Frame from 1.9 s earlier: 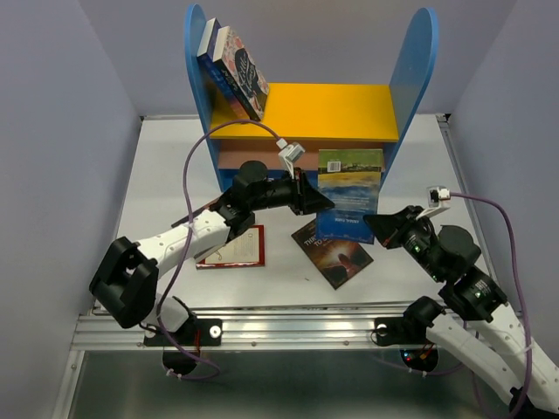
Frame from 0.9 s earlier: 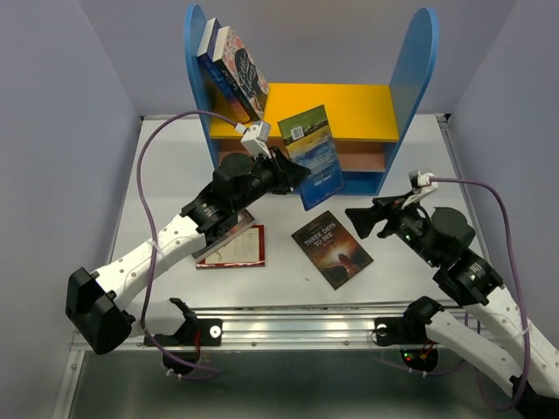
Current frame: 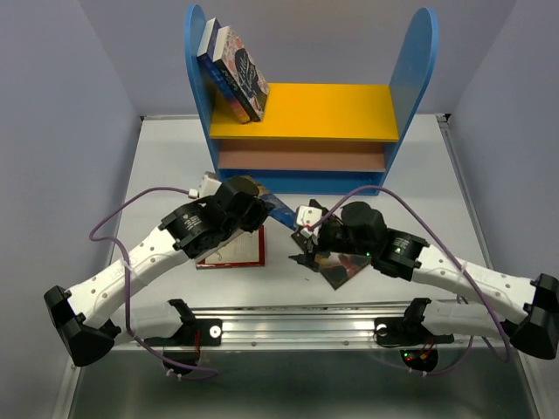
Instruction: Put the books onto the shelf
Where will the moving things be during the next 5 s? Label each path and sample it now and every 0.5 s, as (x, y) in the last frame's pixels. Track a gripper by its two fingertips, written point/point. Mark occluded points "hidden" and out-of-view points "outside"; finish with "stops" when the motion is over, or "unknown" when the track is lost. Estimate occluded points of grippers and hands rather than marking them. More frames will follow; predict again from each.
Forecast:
blue-green Animal Farm book: (269, 203) (267, 206) (265, 208) (277, 201) (297, 187) (306, 184) (307, 185) (306, 184) (295, 148) (281, 105) (275, 95)
robot's left gripper: (271, 208)/(272, 206) (261, 213)/(262, 211) (266, 210)/(267, 208) (264, 217)/(281, 193) (290, 158)/(319, 170) (285, 156)/(295, 190) (295, 169)/(297, 193) (302, 178)/(302, 181) (297, 162)/(298, 164) (275, 102)/(277, 104) (276, 76)/(278, 76)
robot's right gripper: (289, 253)/(297, 218) (281, 237)/(292, 202) (280, 229)/(283, 216) (293, 221)/(293, 218) (326, 198)/(326, 195) (329, 187)/(329, 184) (322, 184)/(322, 181) (321, 182)/(321, 179) (338, 173)/(363, 144) (374, 163)/(411, 165) (375, 165)/(411, 168)

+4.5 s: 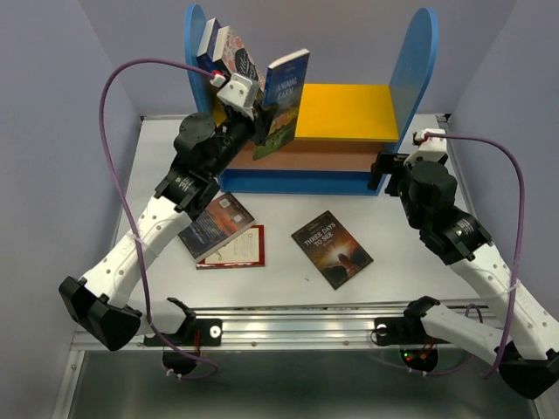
blue-green Animal Farm book: (281, 105) (275, 95) (268, 85) (262, 75) (253, 74) stops
robot's left gripper: (275, 102)/(277, 103) (276, 76)/(278, 76) (259, 70)/(261, 70) (258, 78)/(261, 77) (247, 78)/(250, 77) (241, 79)/(251, 75) (239, 83)/(257, 78) (222, 91)/(253, 77) (221, 97)/(245, 91) (255, 106)/(255, 106) (249, 93)/(249, 93)
robot's right gripper: (374, 163)/(411, 165) (375, 165)/(411, 168) (366, 167)/(402, 165) (365, 166)/(401, 162) (364, 167)/(400, 162) (363, 169)/(398, 163) stops

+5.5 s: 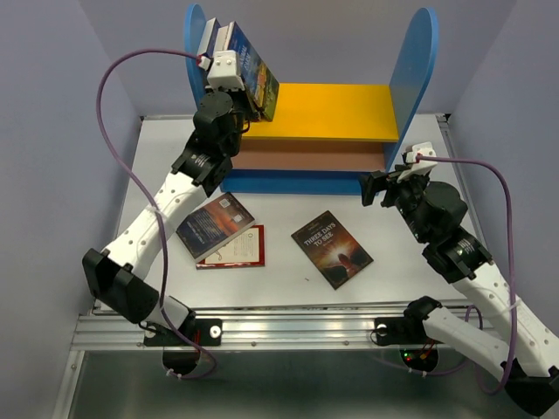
brown Three Days to See book: (332, 250) (332, 250) (332, 250) (332, 250) (331, 250) (326, 250) (324, 247) (325, 245) (326, 231) (319, 210) (312, 204)
robot's left gripper: (242, 85)/(249, 85) (206, 144)/(240, 137) (223, 231)/(250, 224) (275, 251)/(299, 248) (299, 253)/(319, 250) (299, 247)/(312, 244) (298, 244)/(308, 241) (299, 246)/(311, 243) (302, 239)/(323, 234) (302, 227)/(318, 223) (305, 212)/(306, 212)
robot's right gripper: (361, 174)/(395, 164) (355, 187)/(386, 181) (337, 222)/(365, 218) (337, 237)/(365, 239) (334, 243)/(359, 247) (330, 254)/(348, 258) (328, 245)/(335, 248) (338, 247)/(338, 247) (339, 235)/(340, 235) (336, 217)/(337, 217) (332, 211)/(332, 211)

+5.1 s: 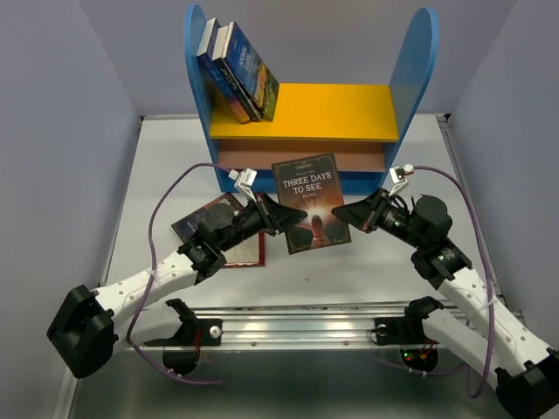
brown Three Days to See book: (311, 203) (300, 181) (292, 142) (283, 102) (274, 63) (267, 68) (259, 73) (257, 74) stops
robot's left gripper: (304, 211)/(305, 211) (297, 189)/(299, 190) (298, 95)/(301, 96) (309, 83)/(312, 83) (275, 78)/(277, 78) (263, 83)/(266, 82) (254, 84)/(262, 82) (248, 83)/(260, 80) (246, 80)/(250, 79) (243, 81)/(255, 78) (216, 87)/(250, 75)
robot's right gripper: (332, 211)/(332, 211) (343, 190)/(363, 191) (357, 185)/(383, 189) (361, 184)/(389, 188) (363, 183)/(393, 185) (365, 184)/(394, 186) (365, 185)/(394, 186) (363, 186)/(392, 187) (360, 187)/(389, 188) stops

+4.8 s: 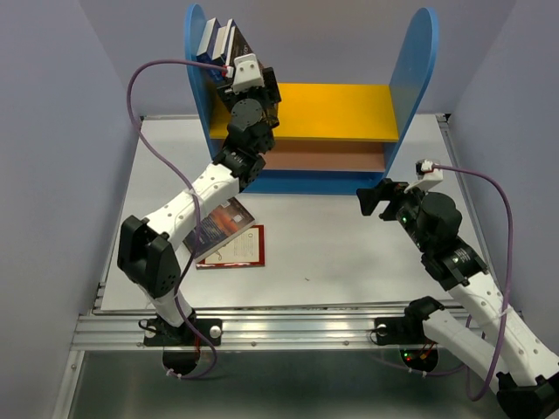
thick navy and orange book: (214, 226) (214, 226) (214, 226) (214, 226) (214, 226) (214, 226) (214, 226) (214, 226) (214, 226) (214, 226) (223, 235)
red and cream book: (231, 246) (231, 246) (231, 246) (231, 246) (231, 246) (231, 246) (231, 246) (231, 246) (231, 246) (231, 246) (239, 256)
robot's left gripper: (232, 81)/(260, 72) (219, 95)/(253, 86) (267, 111)/(301, 112) (296, 115)/(328, 119) (288, 121)/(300, 122) (270, 115)/(280, 115) (272, 118)/(299, 120) (255, 152)/(290, 155) (205, 228)/(233, 216) (176, 222)/(197, 204) (186, 219)/(206, 205)
robot's right gripper: (359, 189)/(387, 189) (358, 189)/(386, 189) (359, 191)/(387, 190) (362, 190)/(390, 189) (363, 189)/(391, 189) (363, 189)/(391, 190) (362, 190)/(390, 191) (357, 199)/(385, 197) (338, 226)/(362, 221) (315, 247)/(336, 238) (313, 244)/(335, 236)

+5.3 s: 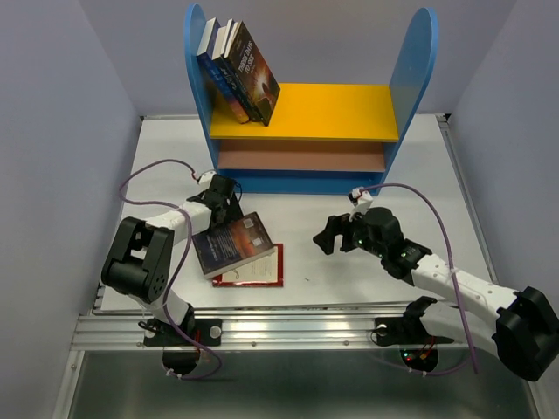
thick navy and orange book: (231, 244) (245, 265) (245, 265) (245, 265) (244, 264) (244, 254) (251, 240) (260, 235) stops
red and cream book: (248, 265) (254, 292) stops
robot's left gripper: (210, 225)/(234, 217) (245, 233)/(271, 229) (216, 240)/(240, 222) (203, 252)/(225, 231) (185, 245)/(205, 223) (183, 242)/(204, 221) (189, 239)/(211, 219) (205, 249)/(226, 231) (219, 241)/(234, 228) (234, 236)/(234, 236) (234, 231)/(234, 231)
robot's right gripper: (312, 239)/(334, 231) (305, 243)/(324, 228) (279, 262)/(286, 236) (268, 296)/(272, 264) (236, 288)/(237, 257) (234, 269)/(234, 264) (241, 255)/(241, 255) (251, 247)/(251, 247) (252, 243)/(252, 243) (253, 243)/(253, 243) (248, 256)/(256, 232)

